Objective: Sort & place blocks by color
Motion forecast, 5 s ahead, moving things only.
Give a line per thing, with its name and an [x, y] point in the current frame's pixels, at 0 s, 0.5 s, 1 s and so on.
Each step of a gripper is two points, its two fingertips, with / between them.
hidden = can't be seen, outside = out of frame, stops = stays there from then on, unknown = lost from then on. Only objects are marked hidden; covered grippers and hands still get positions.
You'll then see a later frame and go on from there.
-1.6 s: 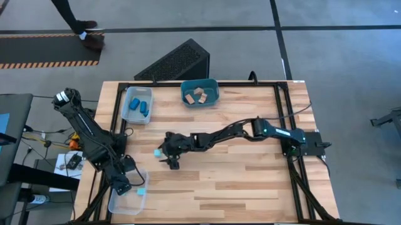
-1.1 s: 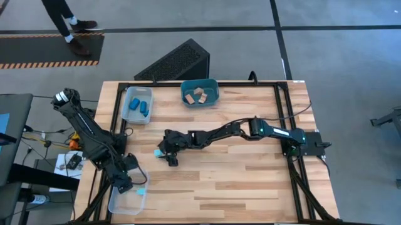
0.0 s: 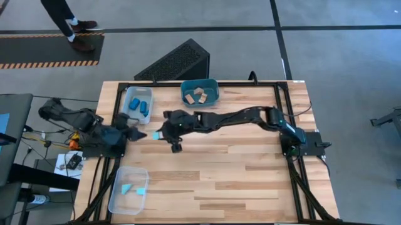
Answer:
light blue cube: [156, 136] [154, 132] [152, 128] [150, 124] [150, 126] [135, 152] hidden hidden hidden [138, 178] [138, 178]
robot's left gripper: [141, 135]/[146, 135] [145, 122]/[148, 122] [149, 126]/[152, 125] [152, 120]/[153, 121] [151, 124]/[153, 125] [136, 149]/[138, 151] [131, 171]/[133, 174] [132, 176]/[134, 181] [134, 170]/[137, 178] [143, 165]/[144, 174] [168, 124]/[169, 132]
robot's right gripper: [158, 140]/[157, 133] [155, 128]/[154, 121] [153, 127]/[153, 119] [152, 126]/[151, 119] [154, 128]/[153, 120] [178, 125]/[179, 118] [178, 123]/[179, 118] [179, 130]/[179, 126] [184, 116]/[184, 111] [194, 96]/[194, 92] [207, 97]/[207, 96]

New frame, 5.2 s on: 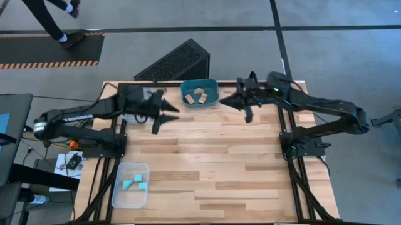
robot's left gripper: [179, 112]/[179, 118] [169, 95]/[169, 96] [164, 97]/[164, 97] [161, 100]/[161, 100] [158, 100]/[158, 100] [159, 115]/[159, 115] [154, 115]/[154, 115] [158, 130]/[158, 130] [157, 135]/[157, 135] stops
robot's right gripper: [219, 101]/[219, 100] [243, 117]/[243, 116] [252, 123]/[252, 123] [259, 127]/[259, 127] [258, 131]/[258, 131] [253, 135]/[253, 135] [253, 135]/[253, 135] [253, 136]/[253, 136] [251, 139]/[251, 138] [251, 146]/[250, 145] [256, 140]/[255, 139]

